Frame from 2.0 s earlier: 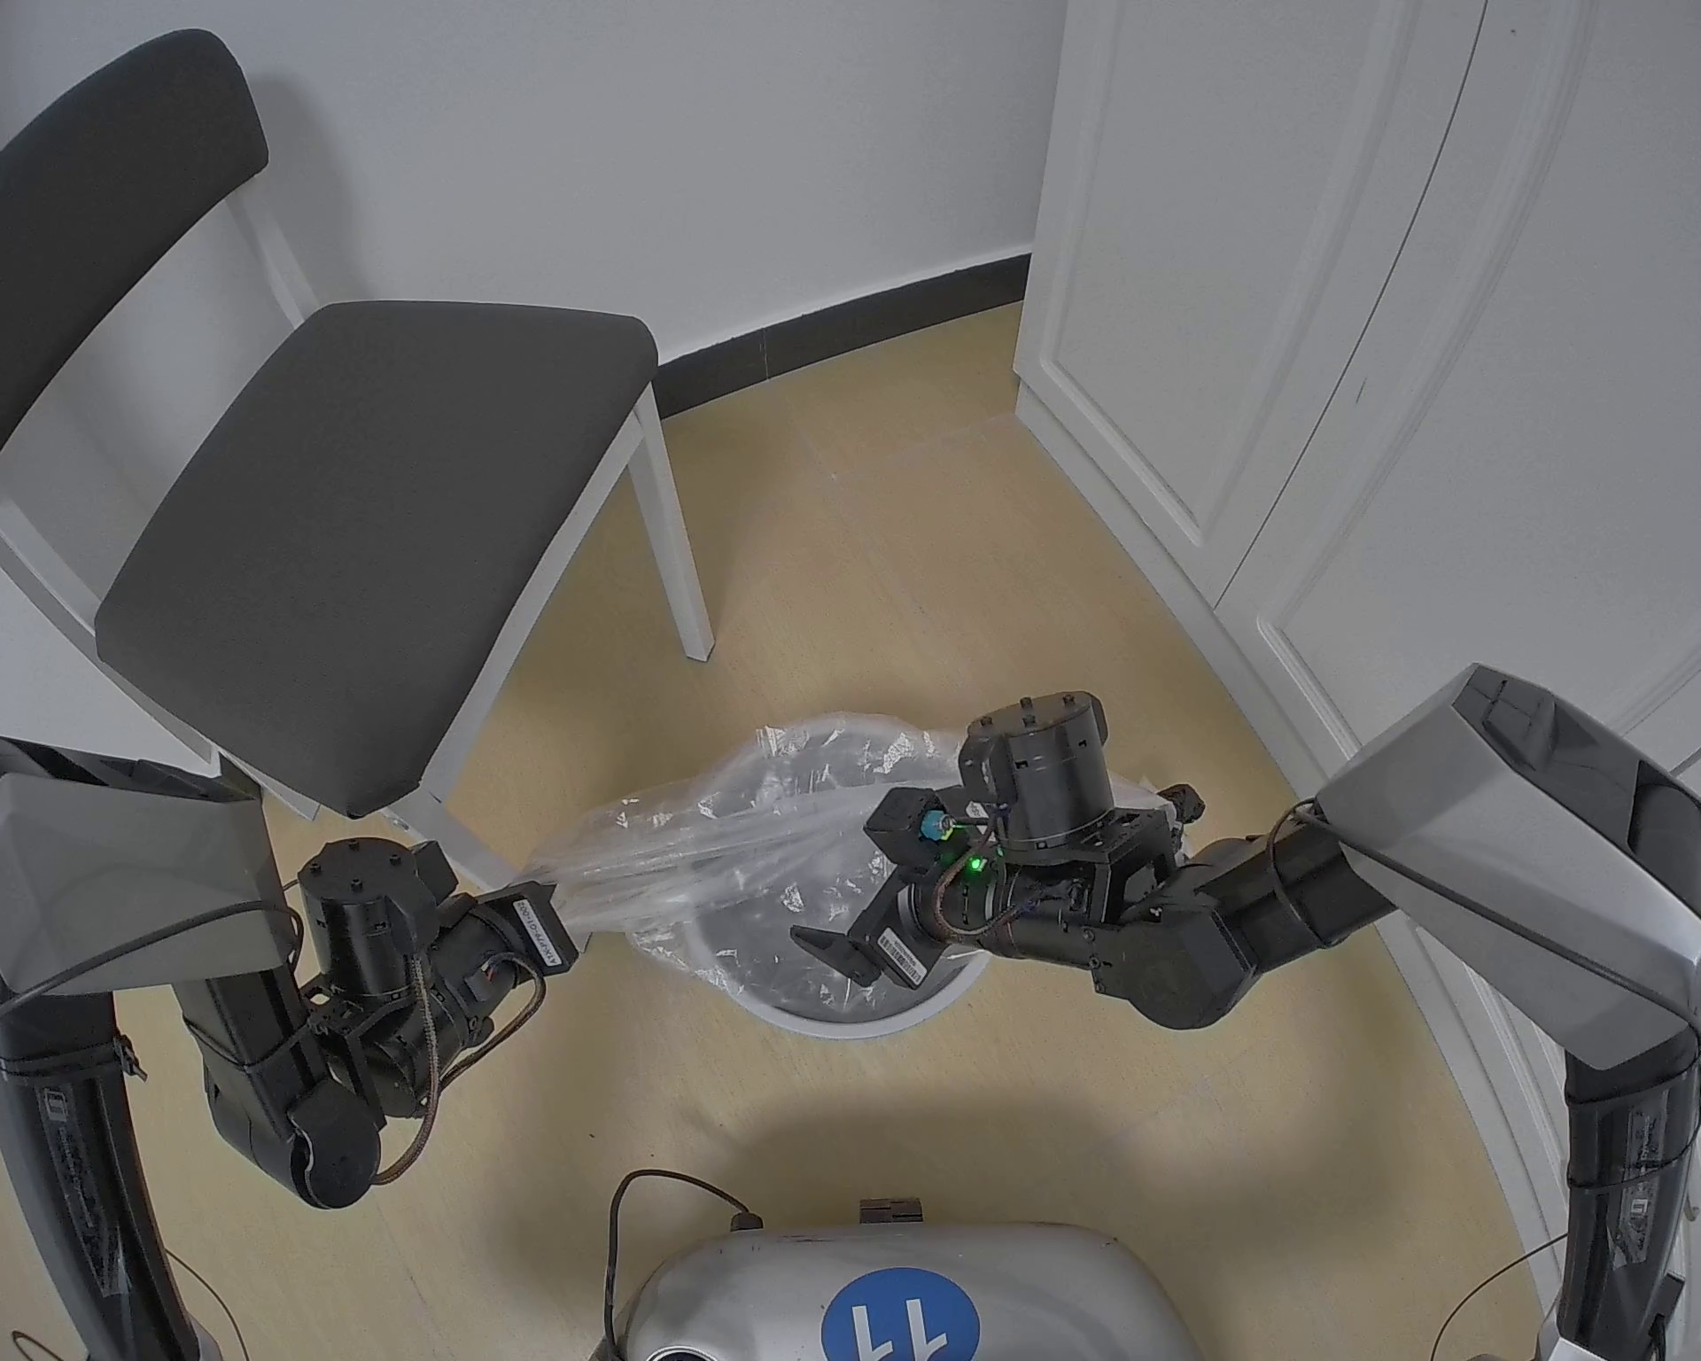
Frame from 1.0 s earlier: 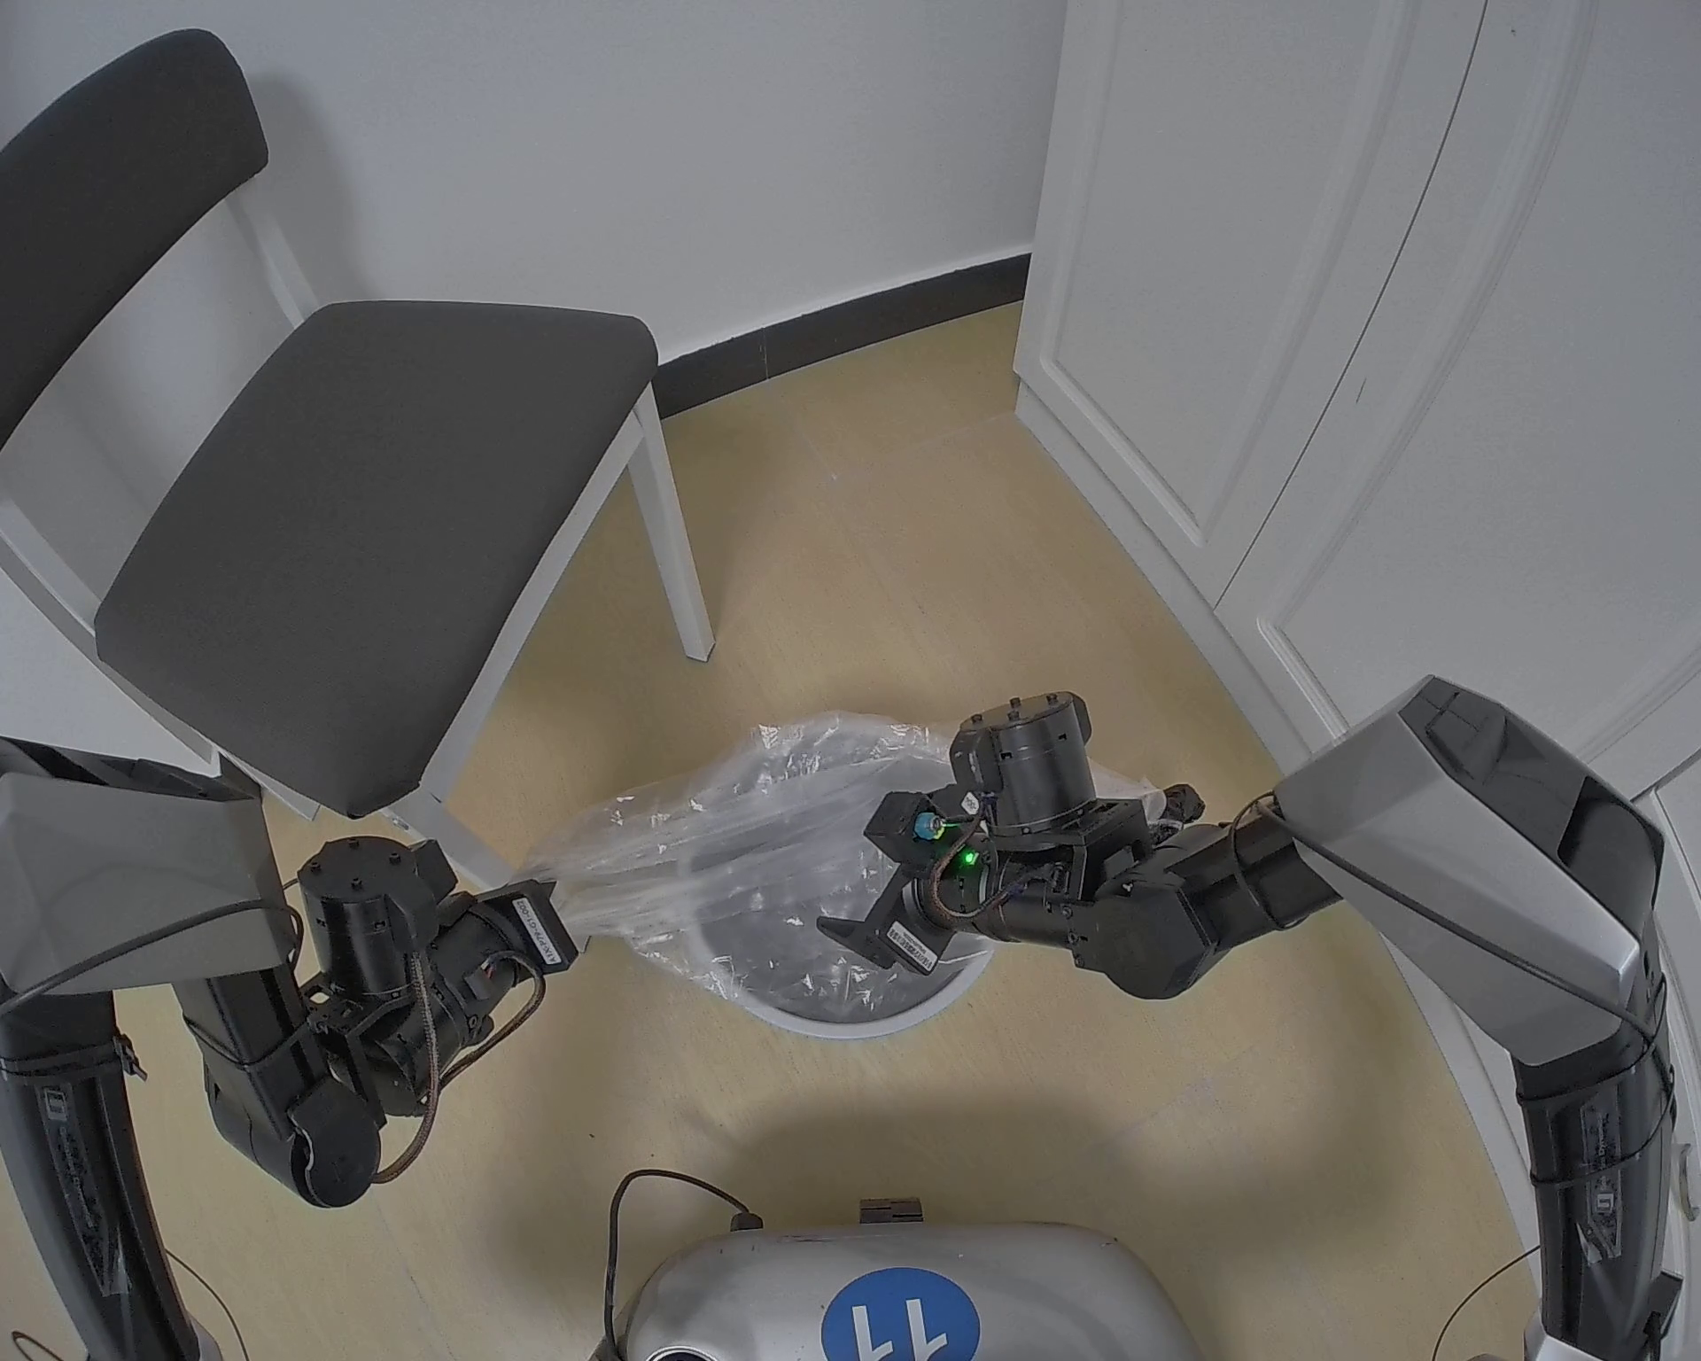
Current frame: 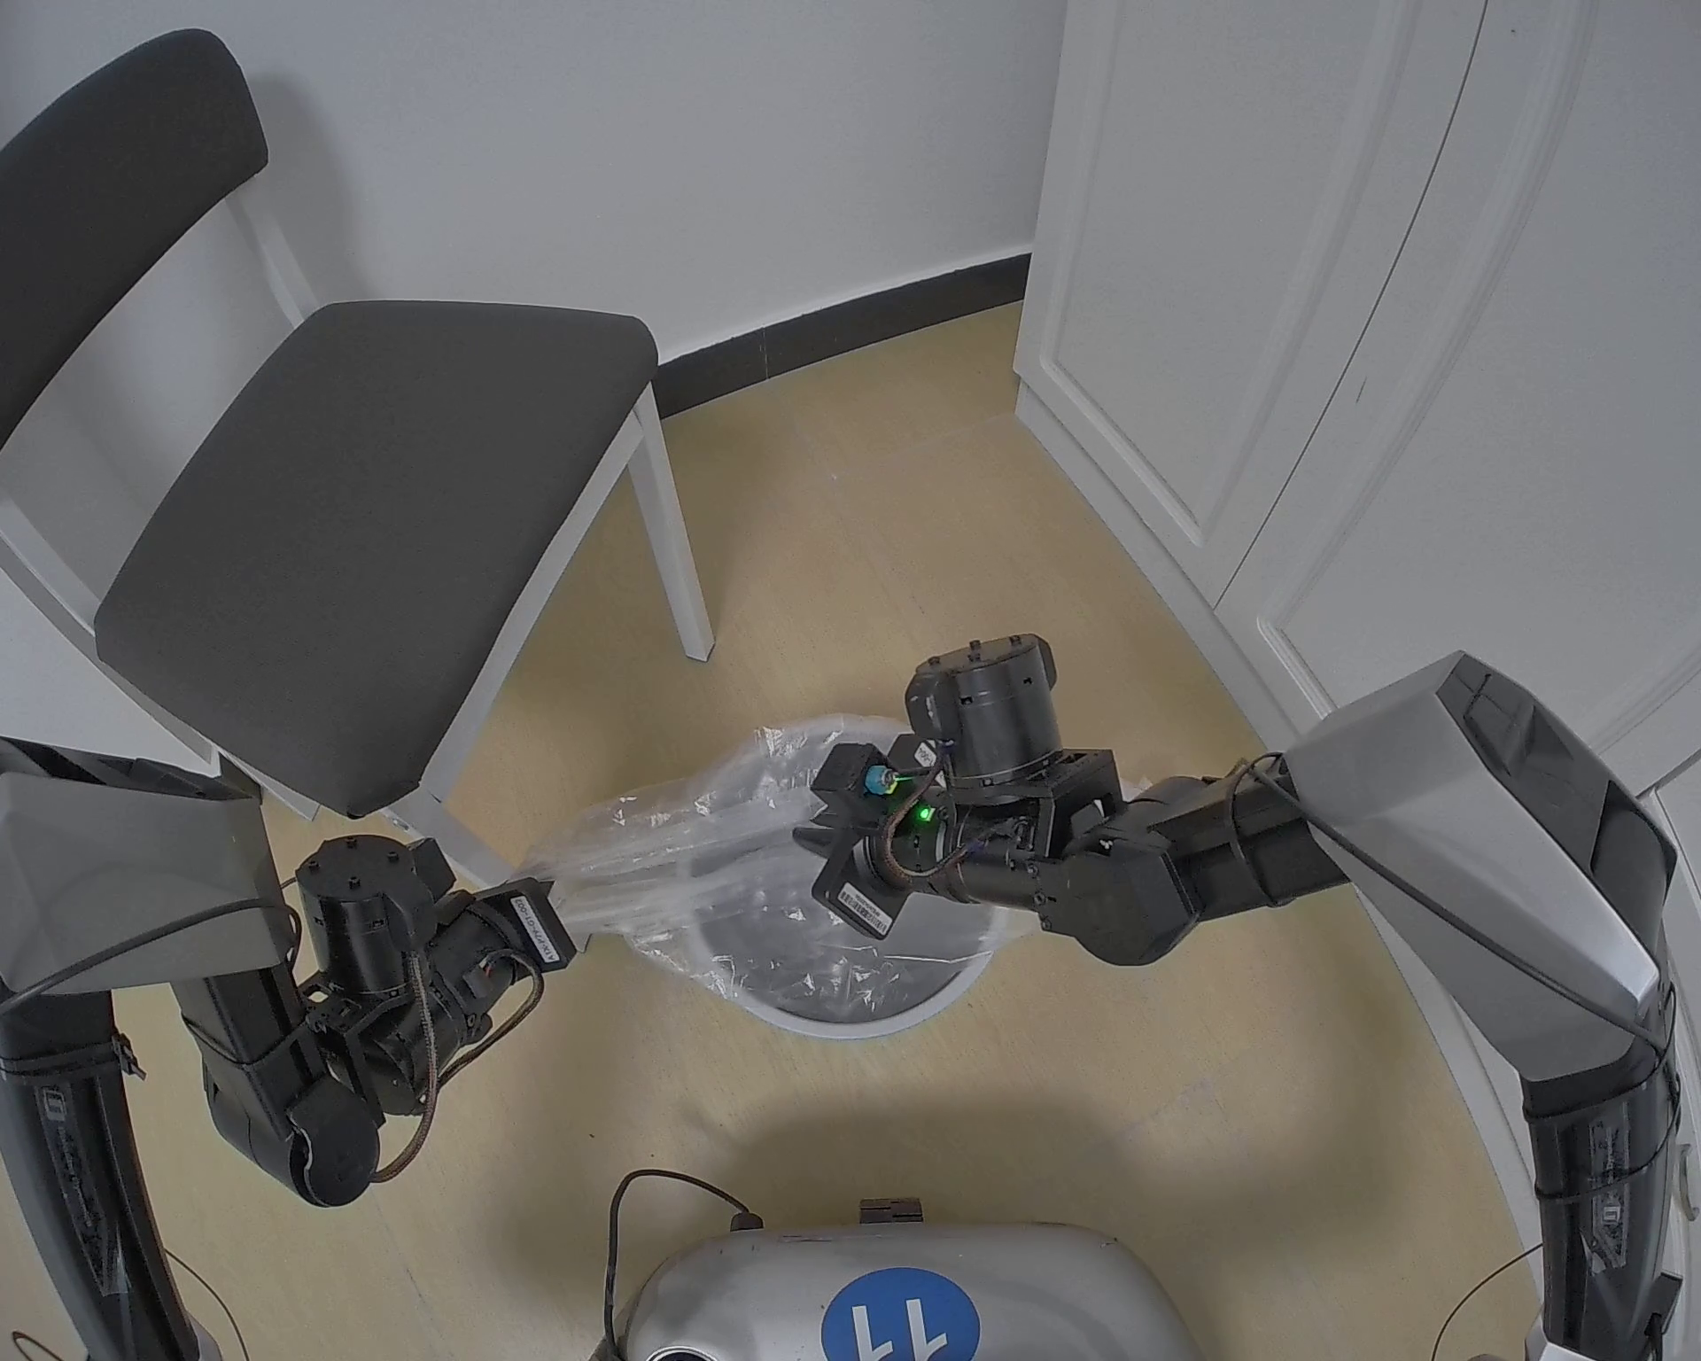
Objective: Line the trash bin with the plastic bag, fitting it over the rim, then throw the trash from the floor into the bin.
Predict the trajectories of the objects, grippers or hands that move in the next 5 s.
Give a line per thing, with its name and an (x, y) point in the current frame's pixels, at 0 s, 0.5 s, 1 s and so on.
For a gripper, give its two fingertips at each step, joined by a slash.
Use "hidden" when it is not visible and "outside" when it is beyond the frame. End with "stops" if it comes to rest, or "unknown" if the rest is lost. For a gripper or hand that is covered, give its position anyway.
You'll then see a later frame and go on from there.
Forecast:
clear plastic bag: (835, 861) (833, 861) (832, 861) (832, 861) (840, 865) (857, 859) (870, 858) (870, 868) (860, 889) (856, 899) (852, 908)
robot's left gripper: (540, 871)/(546, 869) (536, 869)/(542, 868) (536, 869)/(542, 867) (532, 865)/(538, 864) (539, 868)/(545, 866) (627, 793)/(633, 790) (677, 773)/(682, 770) (658, 829)/(663, 826) (600, 896)/(606, 894) (601, 936)/(608, 934) (604, 934)/(610, 932)
robot's right gripper: (800, 831)/(810, 814) (743, 933)/(806, 804) (766, 910)/(830, 792) (790, 864)/(793, 857) (785, 931)/(788, 923) (816, 978)/(818, 970) (888, 895)/(890, 887) (812, 1010)/(814, 1002) (809, 1086)/(812, 1078) (828, 1147)/(830, 1141) (837, 1183)/(895, 1068)

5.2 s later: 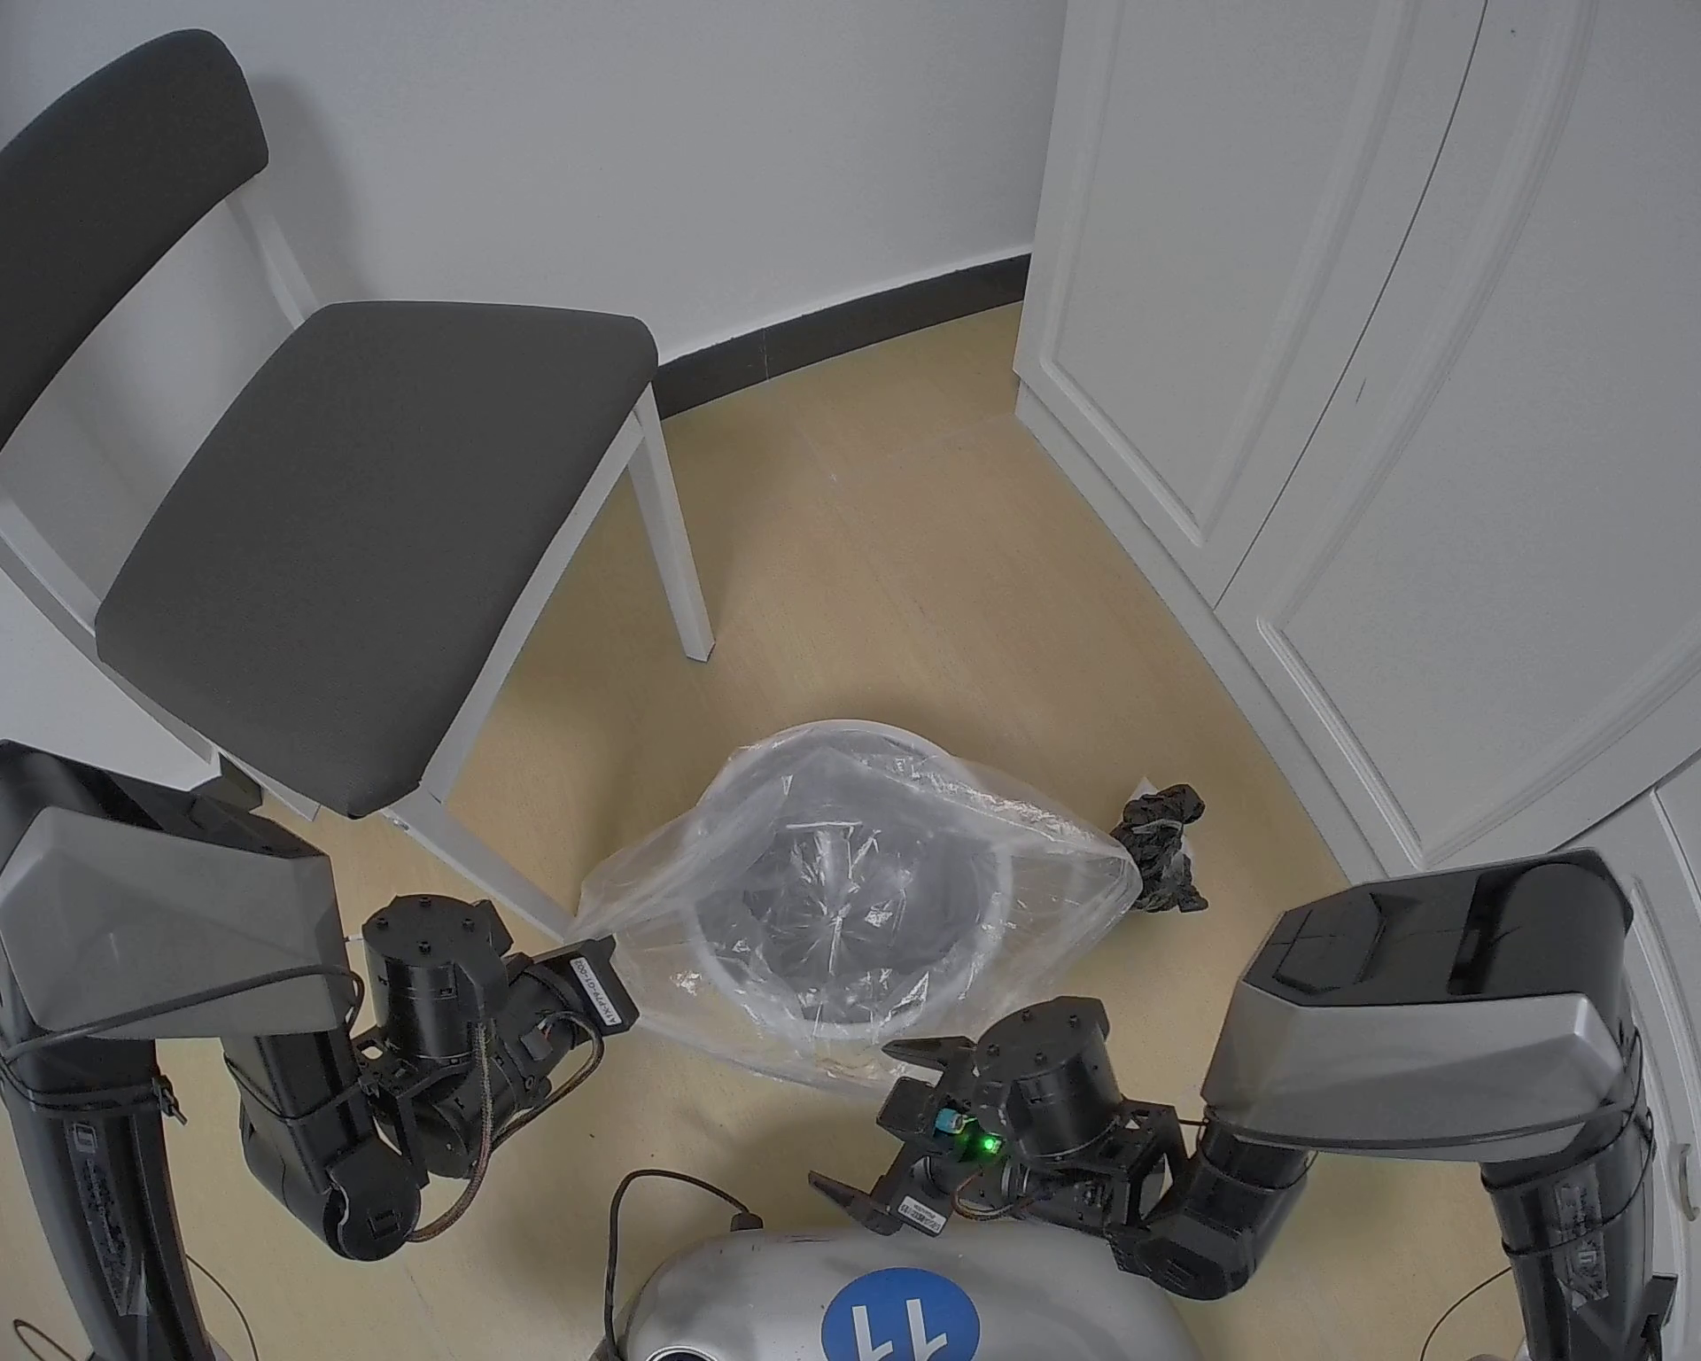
robot's left gripper: (601, 937)/(607, 935) (592, 932)/(599, 930) (589, 927)/(596, 925) (587, 917)/(594, 915) (590, 882)/(597, 879) (576, 914)/(583, 912) (565, 970)/(572, 969) (565, 974)/(571, 973) (568, 976)/(574, 975) (571, 953)/(578, 951) (584, 886)/(590, 884)
robot's right gripper: (819, 1173)/(889, 1052) (865, 1035)/(970, 918) (922, 908)/(1030, 801) (908, 782)/(1025, 713) (891, 656)/(1017, 624) (904, 777)/(1022, 728) (872, 840)/(984, 768) (826, 824)/(904, 715) (824, 846)/(871, 774) (855, 691)/(859, 686) (852, 685)/(857, 680)

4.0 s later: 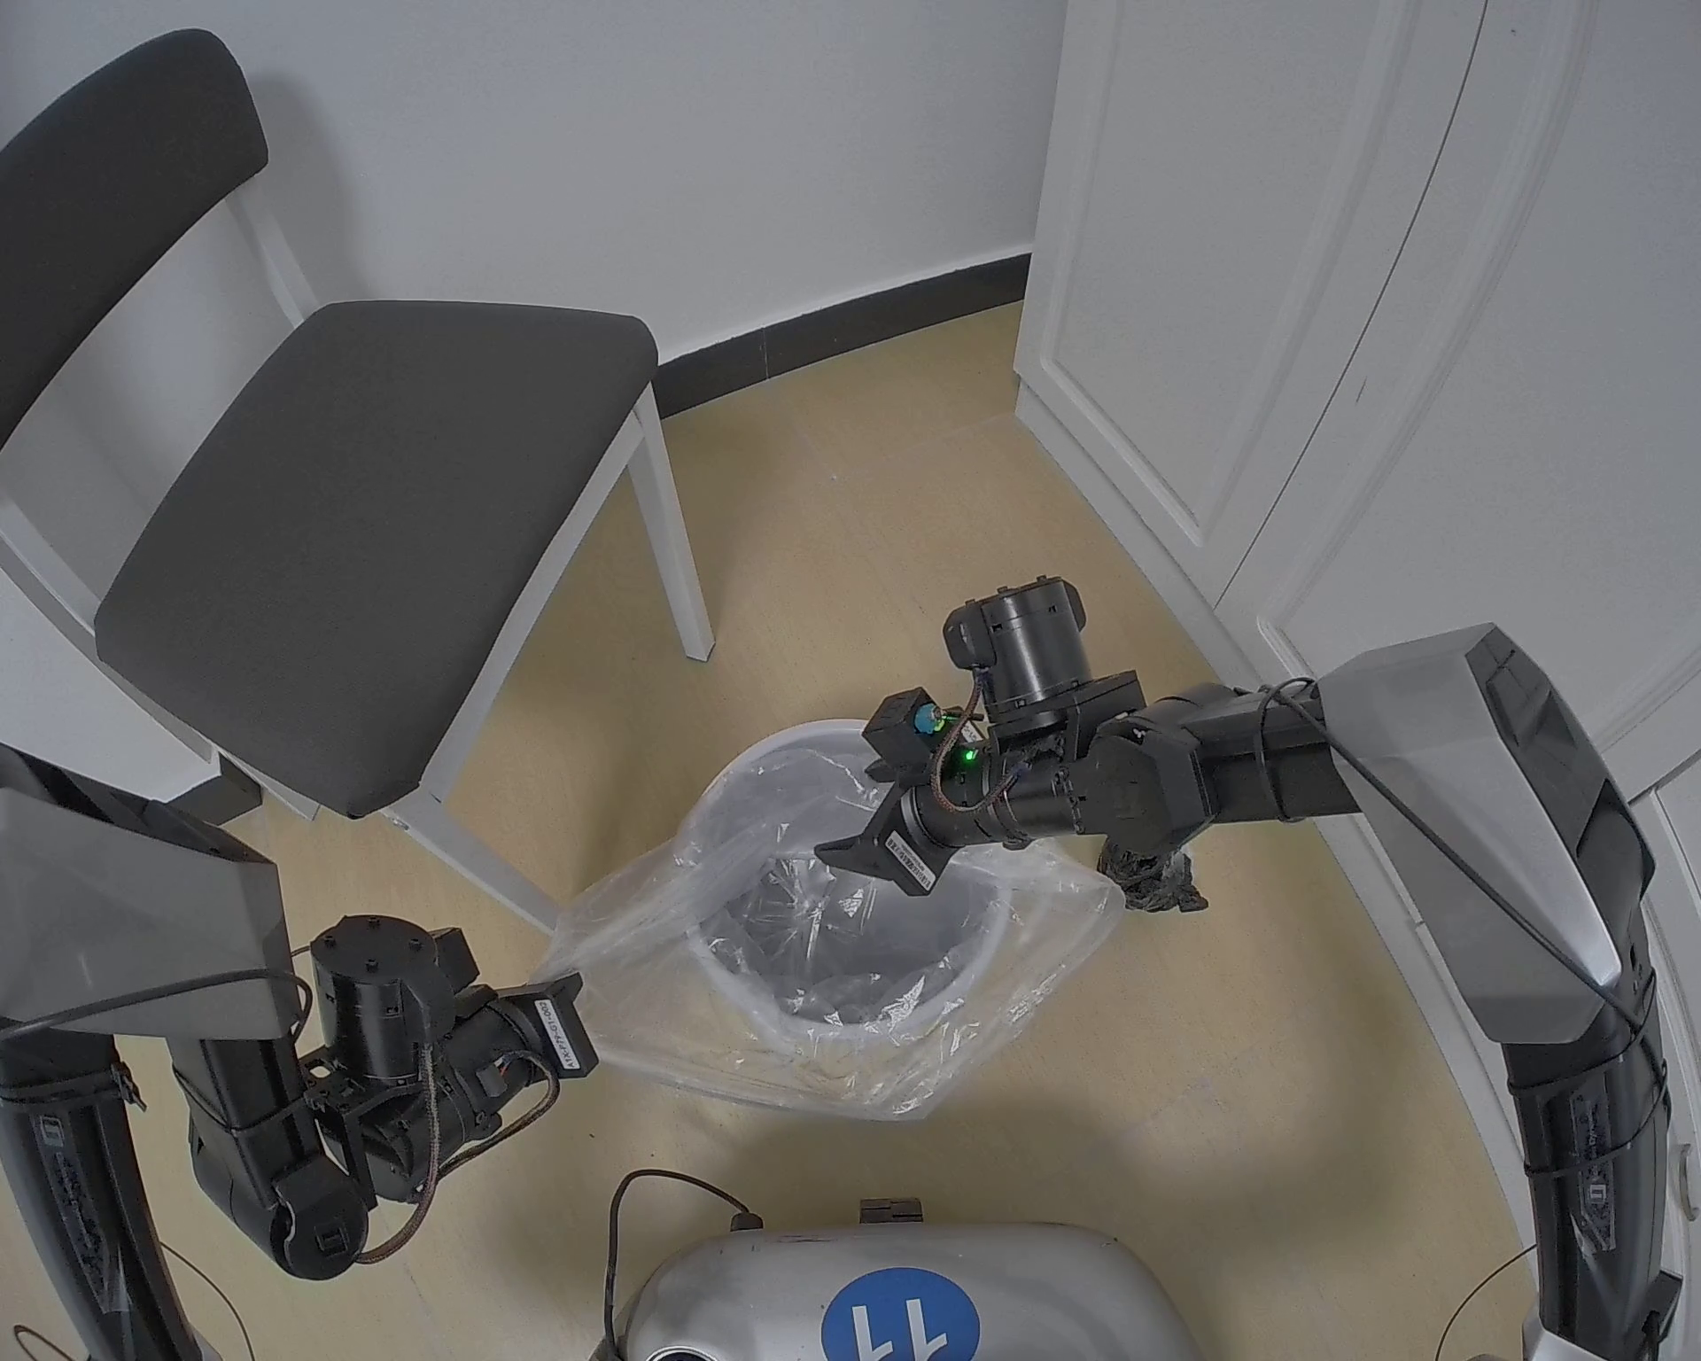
clear plastic bag: (835, 938) (831, 919) (828, 899) (828, 892) (833, 901) (837, 909) (834, 909) (823, 914) (805, 909) (824, 912) (832, 906)
robot's left gripper: (568, 976)/(574, 975) (571, 953)/(578, 951) (584, 886)/(590, 884) (583, 883)/(589, 880) (556, 933)/(664, 913) (557, 981)/(693, 1025) (579, 951)/(704, 997) (480, 949)/(586, 962) (441, 947)/(539, 953) (533, 923)/(640, 942) (617, 895)/(734, 920)
robot's right gripper: (824, 846)/(871, 774) (855, 691)/(859, 686) (852, 685)/(857, 680) (838, 730)/(930, 645) (888, 754)/(997, 667) (970, 777)/(1086, 710) (977, 777)/(1089, 719) (972, 803)/(1079, 749) (983, 806)/(1087, 753) (971, 800)/(1078, 744) (923, 807)/(1038, 744)

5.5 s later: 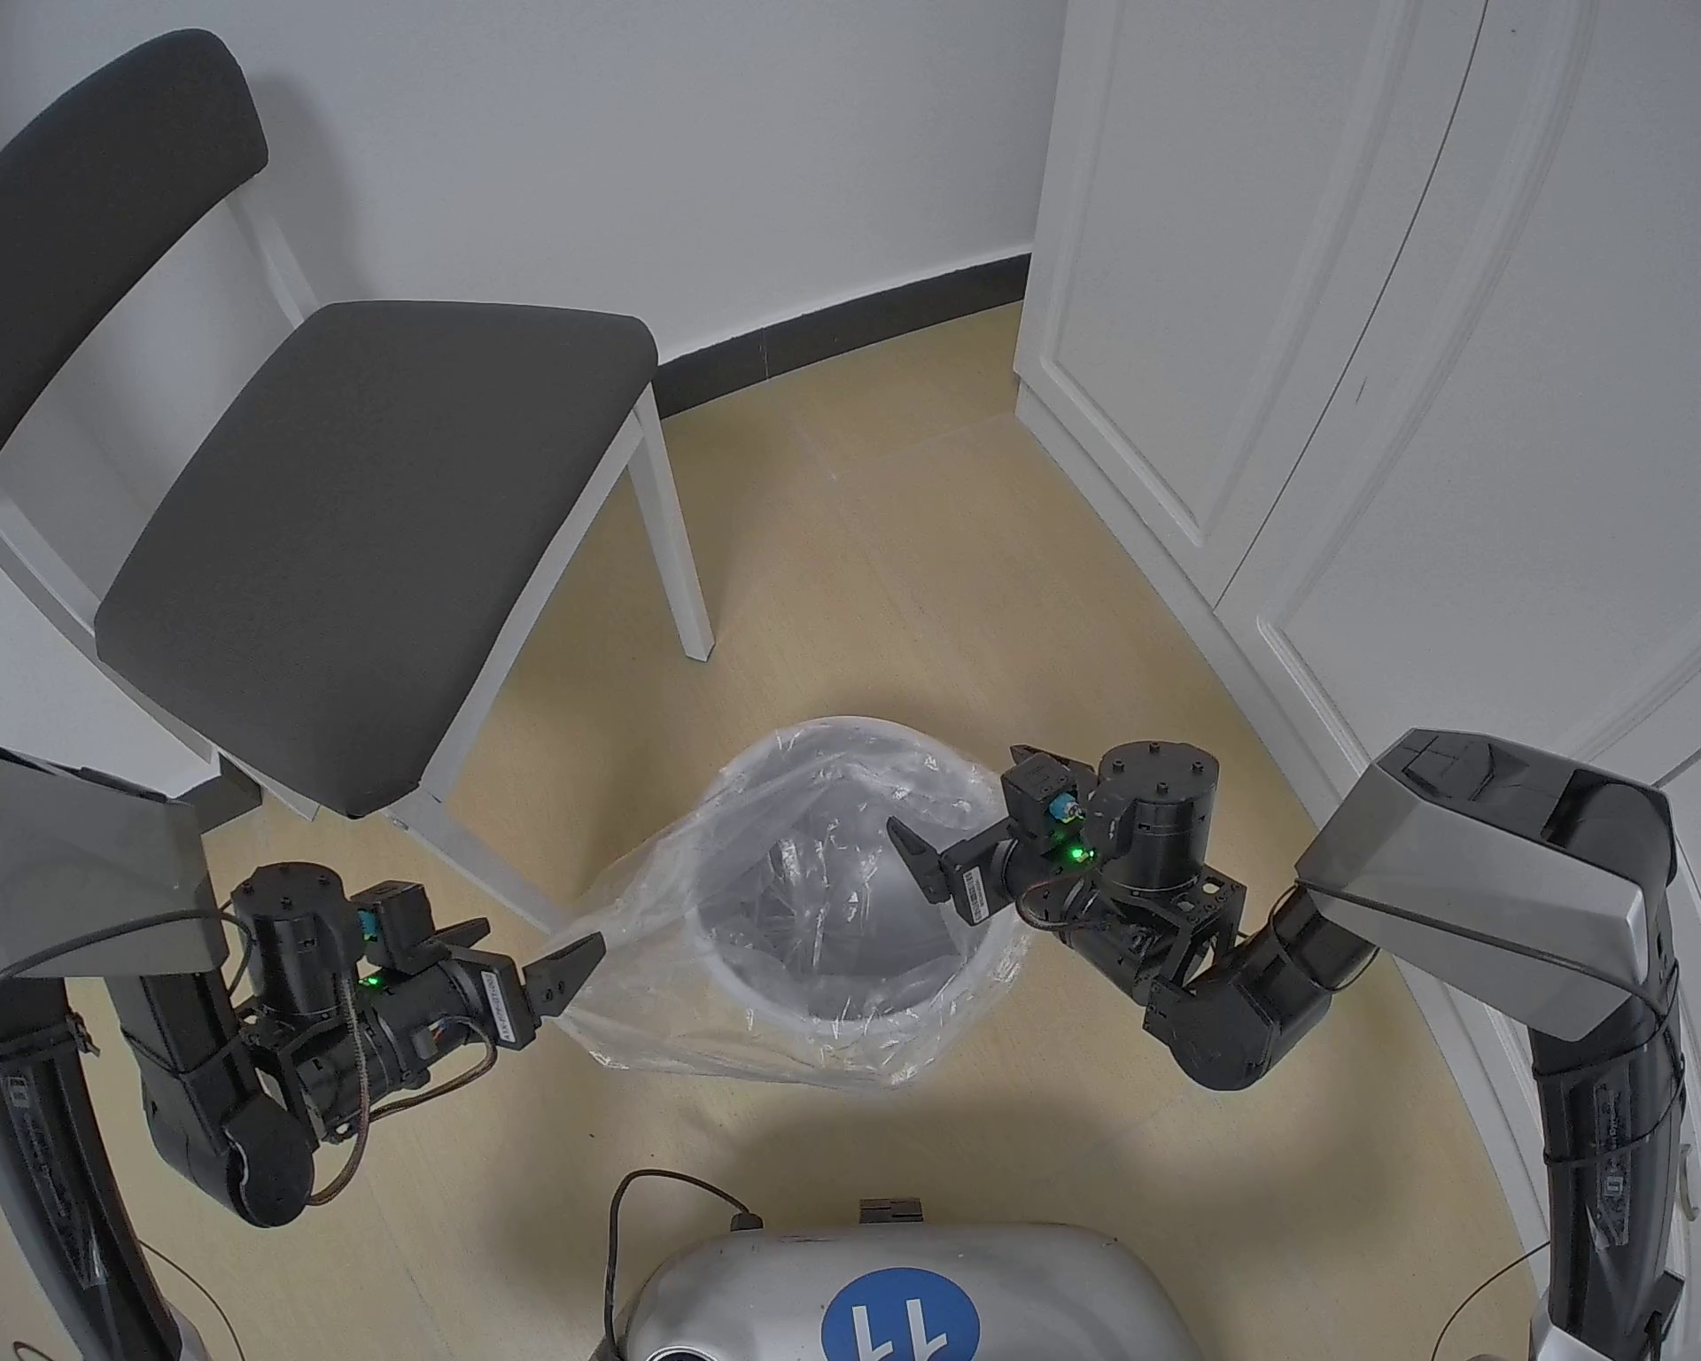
clear plastic bag: (816, 912) (813, 910) (816, 910) (813, 904) (827, 904) (835, 901) (835, 893) (816, 891) (828, 865) stops
round white-rimmed trash bin: (853, 877) (853, 877) (853, 877) (853, 877) (853, 877) (853, 877) (853, 877) (856, 875) (888, 860) stops
robot's left gripper: (487, 926)/(598, 941) (458, 950)/(573, 973) (525, 929)/(646, 950) (456, 939)/(565, 936) (538, 922)/(648, 910) (539, 901)/(648, 886) (515, 887)/(625, 871) (453, 965)/(562, 963) (383, 942)/(483, 933) (531, 939)/(664, 980) (626, 801)/(778, 862)
robot's right gripper: (899, 820)/(1015, 752) (915, 806)/(1030, 741) (916, 809)/(1031, 745) (910, 811)/(1025, 746) (812, 833)/(938, 771) (695, 964)/(820, 888) (699, 1007)/(815, 931) (738, 984)/(849, 925) (759, 961)/(872, 906) (768, 946)/(893, 874) (917, 858)/(1033, 781)

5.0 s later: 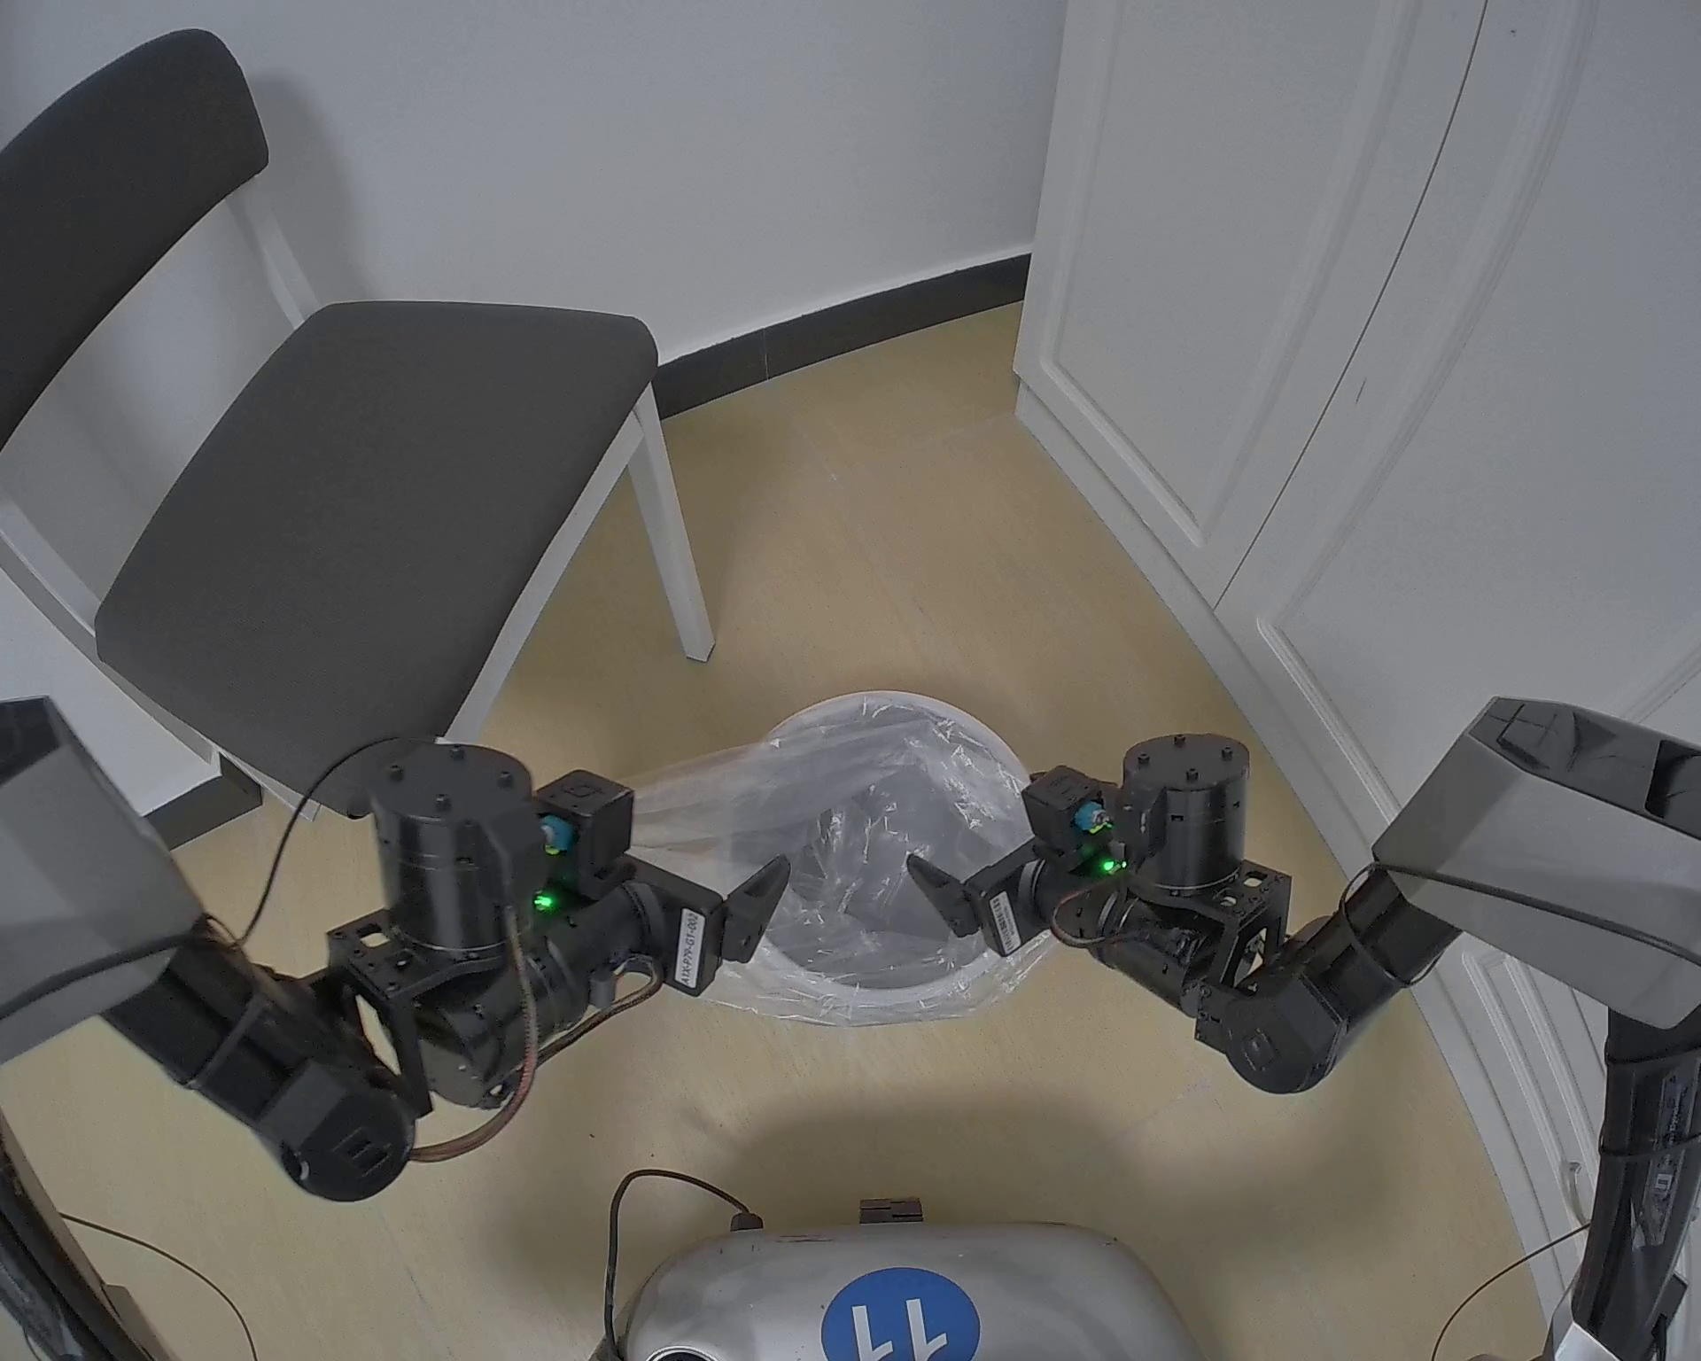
clear plastic bag: (832, 864) (850, 864) (866, 848) (894, 833) (902, 823) (912, 828) stops
robot's left gripper: (626, 801)/(778, 862) (627, 731)/(757, 799) (589, 671)/(710, 719) (625, 654)/(750, 685) (648, 627)/(772, 651) (674, 610)/(795, 632) (645, 662)/(757, 676) (639, 659)/(752, 669) (646, 650)/(773, 663) (759, 738)/(898, 783) (775, 773)/(897, 827)
robot's right gripper: (917, 858)/(1033, 781) (980, 791)/(1090, 731) (1010, 760)/(1120, 711) (1027, 703)/(1143, 655) (1090, 662)/(1201, 623) (1098, 708)/(1201, 664) (1078, 759)/(1174, 723) (1071, 764)/(1168, 729) (1113, 688)/(1216, 661) (1196, 598)/(1299, 596) (1233, 563)/(1334, 566)

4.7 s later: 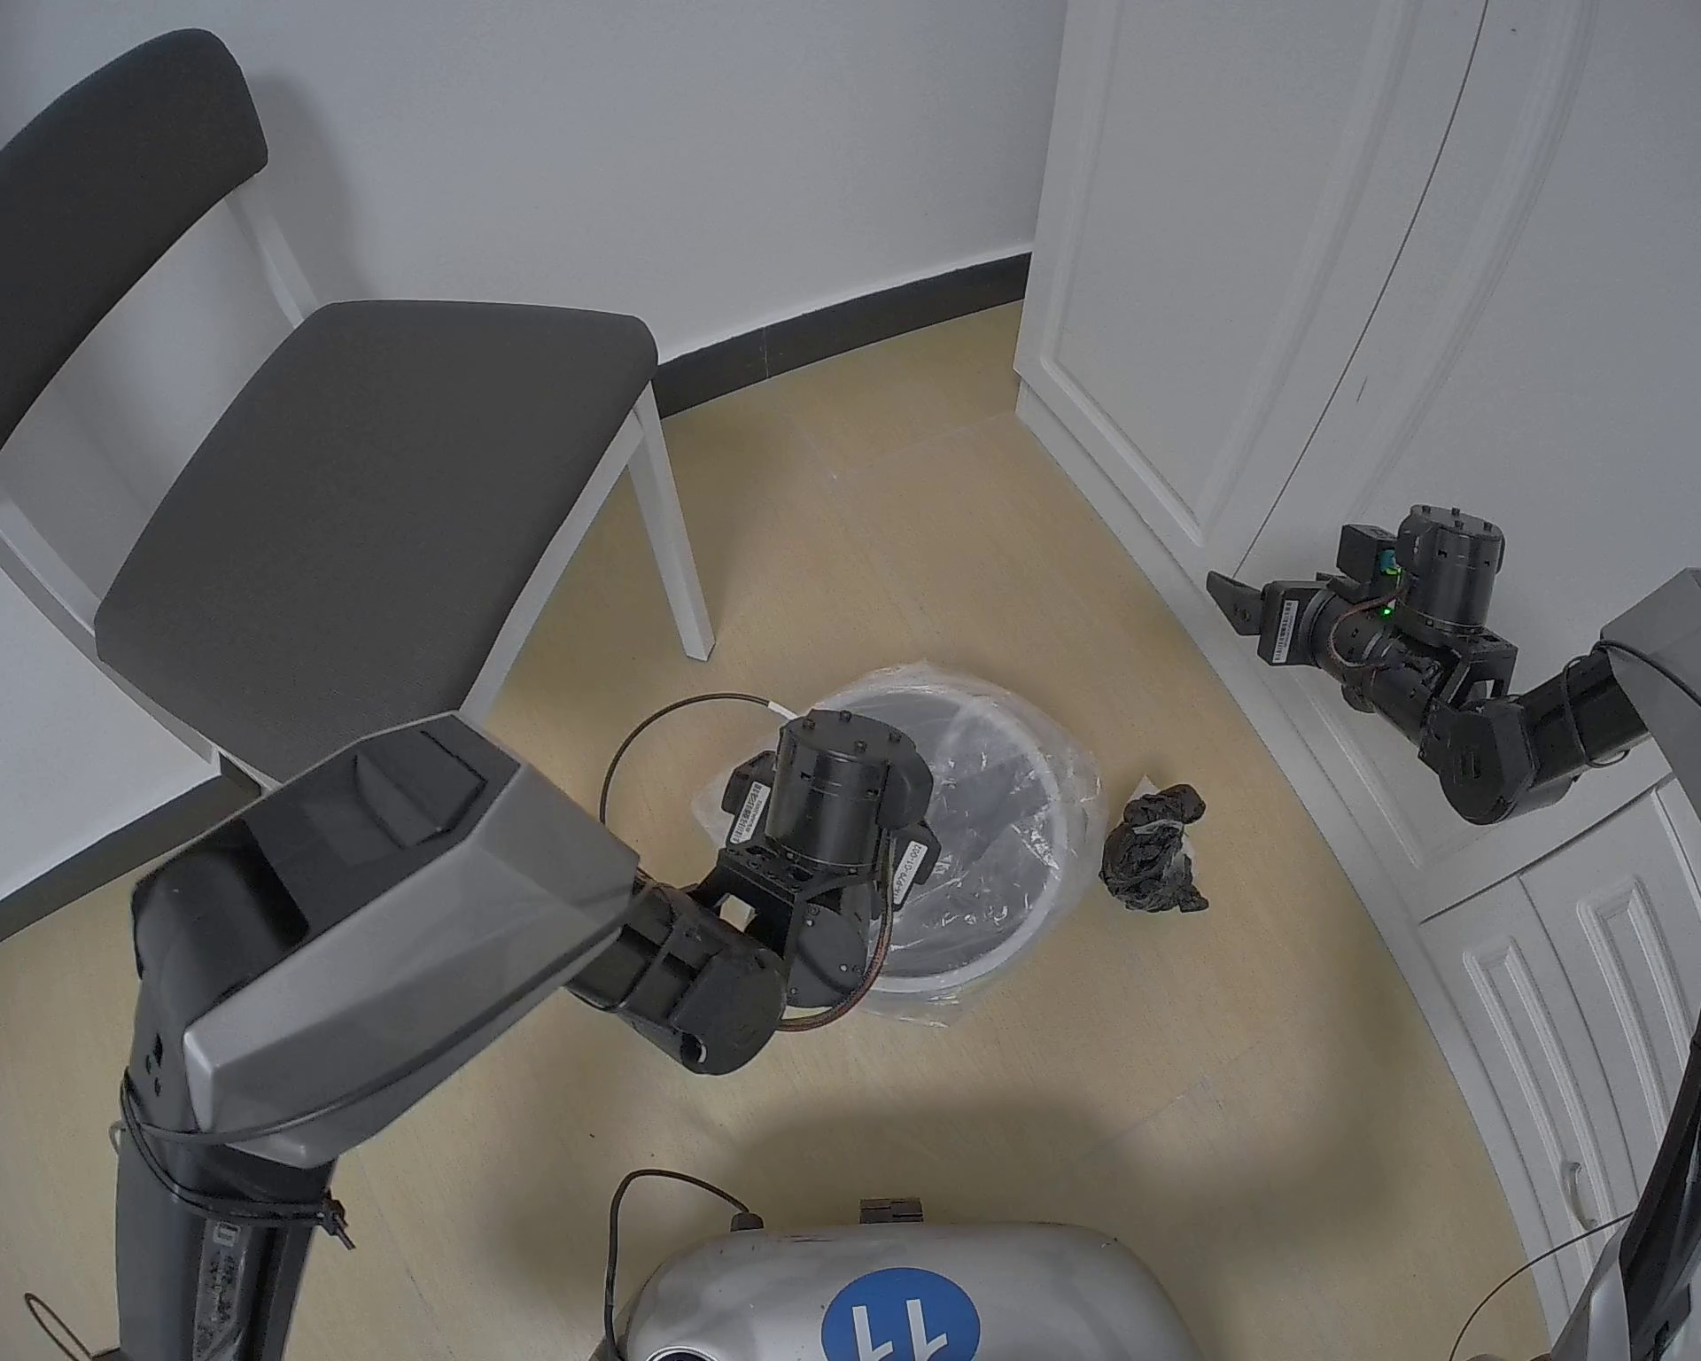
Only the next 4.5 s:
robot's left gripper: (773, 759)/(905, 810) (769, 769)/(888, 821) (795, 850)/(919, 908) (815, 875)/(950, 929) (817, 789)/(940, 837) (836, 809)/(953, 853) (852, 834)/(974, 879) (801, 814)/(931, 856) (776, 771)/(913, 809) (743, 764)/(878, 800)
robot's right gripper: (1217, 577)/(1319, 578) (1235, 560)/(1336, 563) (1233, 558)/(1335, 560) (1223, 565)/(1324, 565) (1220, 570)/(1321, 570) (1217, 579)/(1318, 577) (1192, 620)/(1290, 614) (1105, 694)/(1198, 691) (1091, 746)/(1182, 741) (1033, 769)/(1126, 763)

